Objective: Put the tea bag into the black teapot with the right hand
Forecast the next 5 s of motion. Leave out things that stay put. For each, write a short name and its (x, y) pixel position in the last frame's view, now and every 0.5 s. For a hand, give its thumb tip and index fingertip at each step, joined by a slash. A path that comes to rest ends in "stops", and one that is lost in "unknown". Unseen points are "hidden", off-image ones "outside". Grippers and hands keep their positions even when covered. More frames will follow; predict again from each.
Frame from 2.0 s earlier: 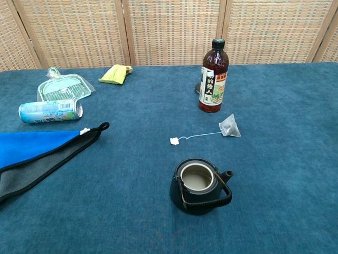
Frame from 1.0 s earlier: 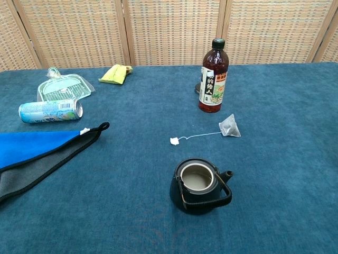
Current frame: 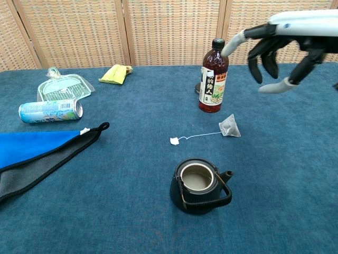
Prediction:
five-fingered robot hand: (259, 90)/(223, 55) (212, 101)/(185, 81) (195, 117)/(177, 104) (189, 126)/(173, 114) (184, 135)/(170, 125) (184, 142)/(171, 133) (182, 145)/(171, 137) (181, 147)/(171, 139) (181, 147)/(172, 139) (181, 145)/(173, 138) (182, 144)/(175, 137)

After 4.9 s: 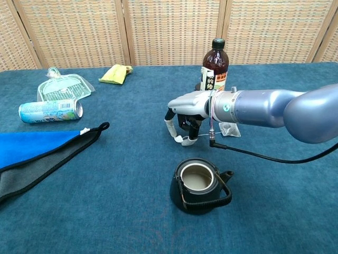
white pyramid tea bag: (230, 127) (230, 127) (230, 127) (230, 127) (231, 126) (221, 130) (194, 142) (203, 136) (202, 134) (197, 148) (221, 159)
five-fingered robot hand: (182, 144)/(175, 137) (183, 144)/(176, 137) (184, 142)/(178, 135) (187, 134)/(180, 126) (195, 117)/(188, 109) (198, 103)/(191, 94) (199, 88)/(191, 77) (202, 72)/(193, 60) (212, 61)/(203, 48) (226, 65)/(217, 51) (230, 87)/(221, 73)

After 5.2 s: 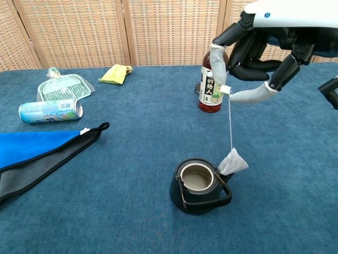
white pyramid tea bag: (233, 163) (229, 157) (207, 164) (197, 175) (199, 179) stops
five-fingered robot hand: (231, 98)/(221, 84) (226, 91)/(216, 76) (222, 95)/(211, 80) (221, 112)/(210, 99) (228, 124)/(219, 112) (240, 131)/(227, 118) (249, 134)/(216, 114) (246, 125)/(210, 114) (248, 139)/(211, 152) (248, 160)/(213, 175) (242, 163)/(209, 178)

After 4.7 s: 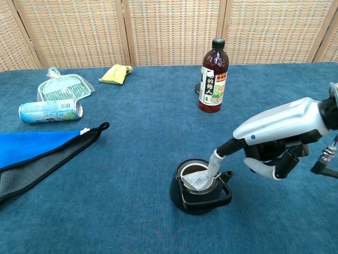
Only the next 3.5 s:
five-fingered robot hand: (245, 161)/(210, 176) (240, 164)/(208, 179) (234, 164)/(204, 179) (230, 155)/(200, 170) (240, 120)/(208, 123) (275, 78)/(245, 56) outside outside

